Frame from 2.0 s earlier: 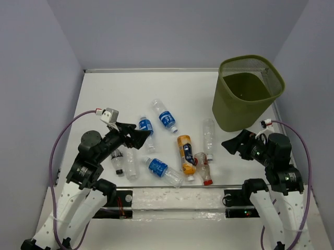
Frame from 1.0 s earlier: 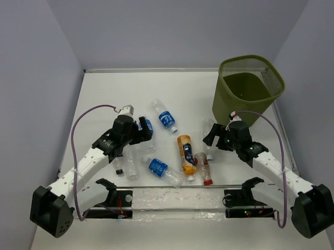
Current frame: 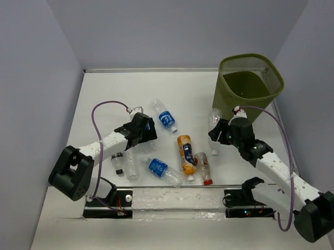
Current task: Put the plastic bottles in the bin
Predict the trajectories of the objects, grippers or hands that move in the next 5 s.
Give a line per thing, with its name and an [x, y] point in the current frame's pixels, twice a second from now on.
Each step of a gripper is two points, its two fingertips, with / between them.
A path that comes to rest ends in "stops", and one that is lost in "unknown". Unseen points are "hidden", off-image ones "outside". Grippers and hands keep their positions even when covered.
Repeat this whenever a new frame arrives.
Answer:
clear unlabelled bottle: [215, 130] [235, 78] [251, 78] [241, 97] stops
blue-label water bottle: [148, 133] [147, 132] [153, 105] [199, 69] [243, 59] [251, 81] [246, 97] stops
robot's left gripper: [137, 139]/[154, 135] [142, 134]/[152, 132] [144, 113]/[154, 110] [193, 72]/[205, 73] [236, 60]/[247, 63] [239, 66]/[256, 71] [166, 80]/[186, 82] [147, 158]/[163, 154] [144, 173]/[158, 166] [146, 173]/[160, 166] [148, 170]/[162, 163]
robot's right gripper: [210, 132]/[219, 134] [227, 83]/[240, 83] [250, 69]/[266, 74] [260, 88]/[260, 88] [238, 135]/[238, 135] [234, 141]/[234, 141] [219, 144]/[226, 144] [208, 153]/[217, 155] [198, 160]/[212, 162] [196, 162]/[208, 164] [200, 161]/[206, 162]

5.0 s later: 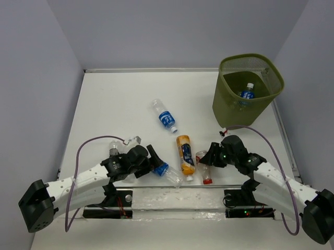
small red-capped bottle: [204, 167] [210, 146] [246, 89] [248, 85] [236, 92] [236, 92] hidden [236, 92] stops
blue-label water bottle: [165, 172] [162, 174] [163, 169] [164, 156] [180, 109] [213, 65] [234, 77] [239, 97] [239, 101] stops
robot's left gripper: [148, 170]/[162, 163] [148, 170]/[162, 163] [151, 164]/[163, 159] [153, 148]/[165, 144] [163, 98]/[178, 95] [204, 47]/[223, 44] [226, 54]/[246, 51] [187, 61]/[210, 63] [129, 146]/[149, 142] [117, 161]/[135, 154] [119, 158]/[136, 151]
robot's right gripper: [200, 161]/[207, 162] [203, 140]/[211, 140] [230, 65]/[243, 67] [251, 60]/[271, 68] [239, 113]/[239, 113] [220, 147]/[220, 147] [220, 150]/[220, 150] [215, 148]/[223, 149] [206, 146]/[214, 147] [191, 148]/[202, 148] [184, 146]/[197, 145]

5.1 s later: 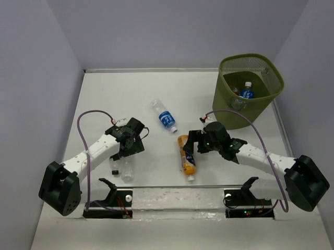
orange bottle: [187, 157] [190, 156] [197, 147] [223, 104] [266, 58] [246, 81] [232, 90] stops
clear unlabelled bottle: [128, 160] [132, 158] [138, 154] [144, 150] [148, 140] [155, 125] [180, 85] [217, 57] [243, 64] [250, 85] [244, 83]
robot's left gripper: [119, 157]/[137, 151] [124, 157]/[141, 153] [131, 157]/[145, 154] [139, 154]/[152, 151] [143, 145]/[154, 143] [149, 132]/[160, 130] [173, 90]/[186, 89] [215, 54]/[230, 53] [231, 62]/[252, 62] [191, 54]/[214, 55] [110, 134]/[129, 127]
robot's right gripper: [183, 147]/[197, 145] [184, 147]/[196, 145] [192, 143]/[203, 142] [216, 84]/[231, 85] [272, 43]/[287, 49] [260, 54]/[281, 61] [242, 97]/[242, 97] [221, 141]/[221, 141] [219, 144]/[219, 144] [217, 140]/[218, 140] [185, 141]/[188, 140]

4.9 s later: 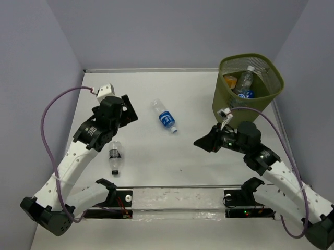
blue-label water bottle: [164, 116] [164, 116] [164, 116] [167, 110] [174, 96] [267, 50] [253, 97] stops
small black-capped bottle: [115, 157] [115, 157] [116, 156] [125, 148] [136, 131] [175, 109] [212, 72] [246, 54] [249, 85] [243, 87] [243, 87]
robot's left gripper: [115, 118]/[134, 111] [105, 154]/[123, 147] [108, 155]/[125, 148] [119, 154]/[129, 150] [130, 133]/[139, 128] [172, 110]/[182, 108] [207, 64]/[218, 62] [240, 51]/[252, 50] [234, 52]/[255, 55] [144, 65]/[161, 72] [111, 121]/[123, 126]
robot's right gripper: [194, 141]/[196, 139] [170, 129]/[177, 125] [154, 113]/[168, 105] [155, 114]/[167, 105] [162, 99]/[170, 94] [269, 26]/[284, 28] [255, 57]/[273, 61] [269, 87]/[269, 87] [258, 99]/[258, 99] [242, 112]/[242, 112] [227, 136]/[237, 128]

